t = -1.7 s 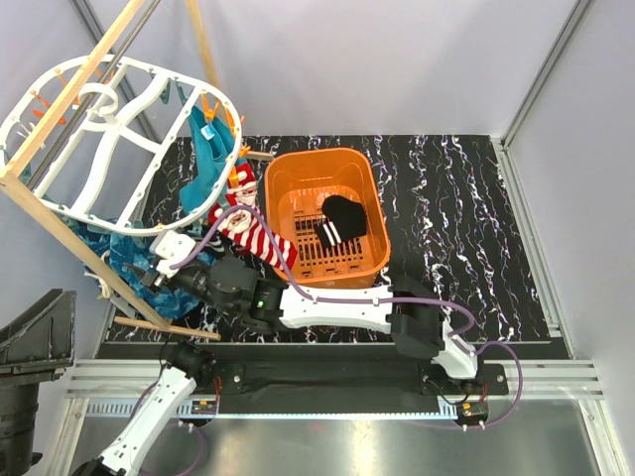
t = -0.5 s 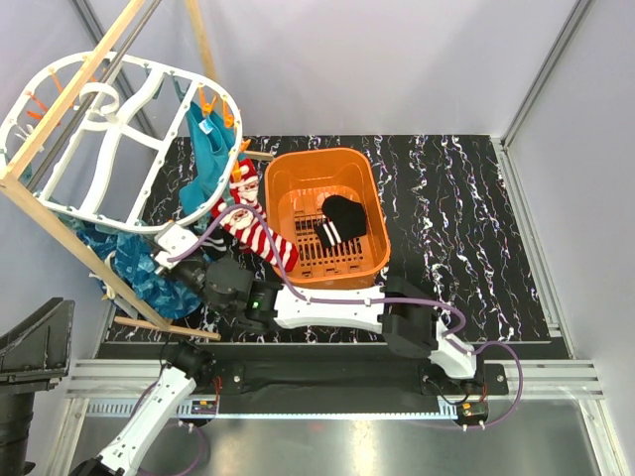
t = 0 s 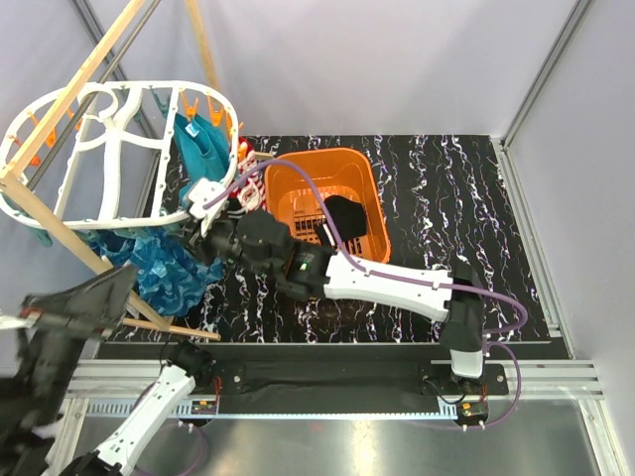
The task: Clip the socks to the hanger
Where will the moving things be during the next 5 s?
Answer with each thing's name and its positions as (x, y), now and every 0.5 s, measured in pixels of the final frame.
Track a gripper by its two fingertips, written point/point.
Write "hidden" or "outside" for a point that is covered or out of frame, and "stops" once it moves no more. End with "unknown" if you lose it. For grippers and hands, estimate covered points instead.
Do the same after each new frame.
black sock with white stripes: (342, 219) (342, 219) (342, 219) (342, 219) (342, 219) (342, 219) (342, 219) (342, 219) (343, 221) (339, 222) (334, 189)
white oval clip hanger: (117, 155) (123, 157) (128, 159) (131, 157) (129, 157) stops
robot's left gripper: (122, 266)/(132, 265) (180, 242)/(188, 236) (185, 236)/(192, 228) (186, 231)/(195, 223) (189, 227)/(197, 221) stops
robot's right gripper: (168, 233)/(173, 227) (193, 237)/(197, 230) (197, 240)/(200, 234) (199, 239)/(202, 233) (193, 241)/(196, 234) (195, 265)/(207, 237) (306, 210)/(336, 193) (314, 206)/(340, 202) (329, 213)/(340, 212) (335, 196)/(335, 196) (333, 167)/(333, 167)

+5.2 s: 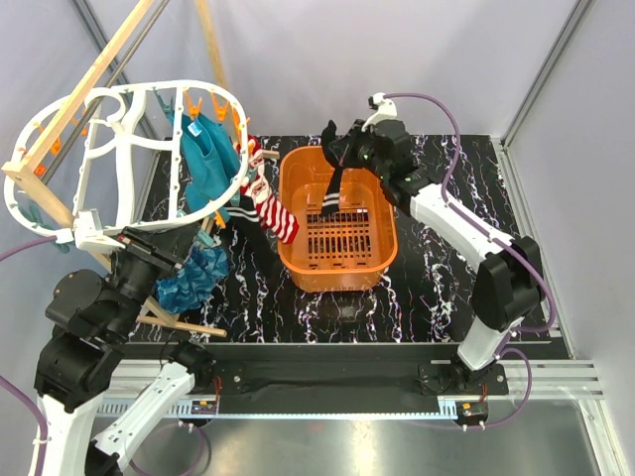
black sock with white stripes: (332, 169) (335, 189) (344, 227) (345, 228) (346, 229) (339, 232) (329, 237) (278, 261) (242, 260) (236, 257) (234, 259)
robot's right gripper: (332, 144)/(332, 144) (342, 182)/(345, 183) (326, 191)/(351, 191) (318, 212)/(338, 208) (331, 209)/(333, 208) (338, 197)/(339, 197) (320, 220)/(320, 220) (281, 286)/(281, 285) (248, 258)/(248, 257) (237, 245)/(238, 244) (231, 247)/(231, 246)

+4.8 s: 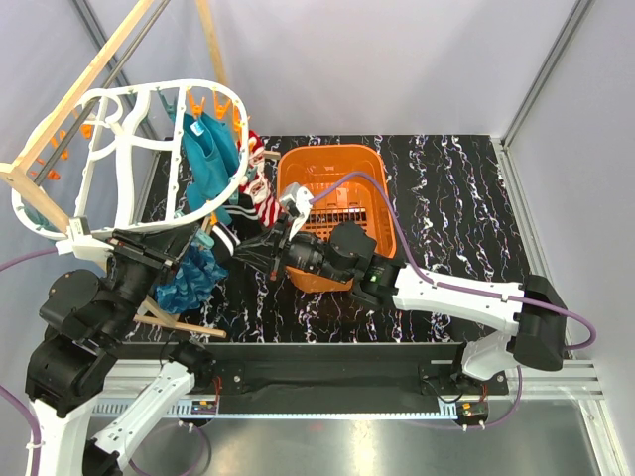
black sock with white stripes: (233, 258) (235, 260) (236, 262) (236, 263) (237, 264) (234, 268) (229, 278) (223, 281) (217, 282) (234, 264) (291, 224)
robot's right gripper: (230, 249)/(231, 248) (233, 243)/(234, 243) (233, 246)/(234, 245) (235, 243)/(235, 243) (232, 245)/(233, 244) (226, 255)/(227, 254) (219, 267)/(220, 267) (212, 260)/(212, 259) (207, 268)/(208, 267) (228, 268)/(229, 267) (283, 224)/(284, 224)

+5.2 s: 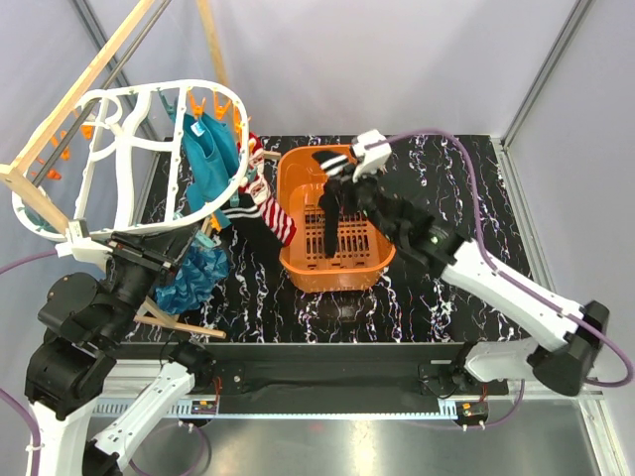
black sock with white stripes: (331, 200) (344, 212) (338, 214) (338, 214) (338, 214) (333, 226) (302, 303) (247, 303) (233, 291) stops
black sock with white stripes: (255, 232) (252, 233) (252, 233) (252, 233) (252, 233) (252, 234) (249, 238) (245, 239) (241, 237) stops
robot's right gripper: (330, 177)/(331, 177) (318, 190)/(325, 185) (312, 190)/(334, 181) (304, 192)/(323, 180) (308, 192)/(312, 190) (321, 189)/(321, 189) (287, 283)/(287, 283) (241, 301)/(241, 301) (225, 289)/(225, 289) (222, 290)/(222, 290) (218, 285)/(218, 285)

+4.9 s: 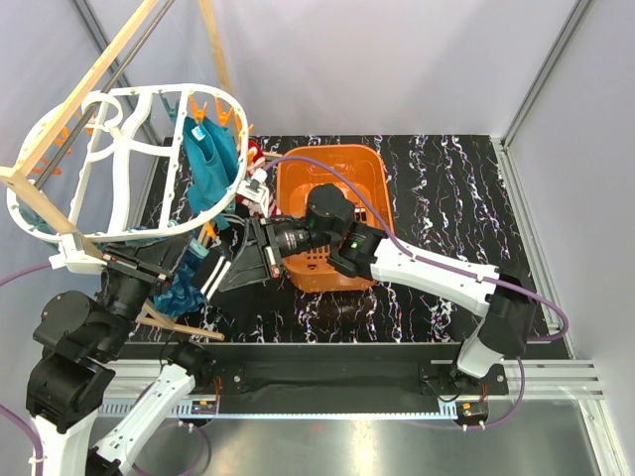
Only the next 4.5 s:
black sock with white stripes: (230, 289) (230, 290) (232, 291) (228, 286) (225, 284) (220, 280) hidden hidden hidden (195, 275)
black sock with white stripes: (239, 236) (237, 236) (236, 236) (234, 237) (232, 238) hidden (230, 251) (232, 251) (239, 249) (244, 248)
white oval clip hanger: (127, 162) (125, 164) (124, 164) (122, 164) (116, 164) (109, 160) (115, 155) stops
robot's left gripper: (188, 238)/(189, 234) (187, 239)/(188, 235) (188, 240)/(189, 236) (188, 241)/(189, 237) (185, 252)/(186, 241) (175, 264)/(177, 251) (169, 274)/(178, 277) (211, 258)/(226, 265) (273, 259)/(292, 266) (299, 296)/(318, 317)
robot's right gripper: (219, 286)/(219, 286) (213, 282)/(213, 282) (213, 279)/(213, 279) (207, 276)/(207, 276) (205, 277)/(205, 277) (207, 283)/(211, 279) (266, 276)/(293, 261) (347, 280)/(382, 274) (344, 278)/(377, 272) (367, 299)/(385, 289)

